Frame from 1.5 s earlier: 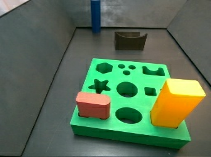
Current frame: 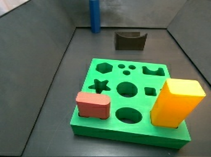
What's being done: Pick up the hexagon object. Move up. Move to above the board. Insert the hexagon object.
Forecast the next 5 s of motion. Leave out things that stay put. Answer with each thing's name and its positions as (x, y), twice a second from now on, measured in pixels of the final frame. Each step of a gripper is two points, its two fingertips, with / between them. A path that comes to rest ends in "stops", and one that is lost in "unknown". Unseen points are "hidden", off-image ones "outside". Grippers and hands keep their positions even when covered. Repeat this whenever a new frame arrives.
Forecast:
blue hexagonal peg: (95, 16) (94, 16) (93, 16) (93, 16) (94, 16) (94, 16) (94, 16) (94, 16) (93, 10) (89, 6) (84, 2)
gripper: outside outside outside outside (103, 6)/(87, 8) (99, 9)/(91, 10) (97, 8)/(90, 9) (99, 9)/(91, 10) outside outside outside

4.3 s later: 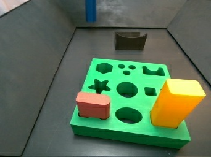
blue hexagonal peg: (91, 7) (86, 3) (85, 1) (86, 2) (89, 4) (94, 6) (98, 11) (100, 19) (103, 28) (104, 35) (104, 42)
gripper: outside outside outside outside outside outside outside outside (115, 15)/(99, 15) (113, 30)/(98, 30) (113, 33)/(98, 33)

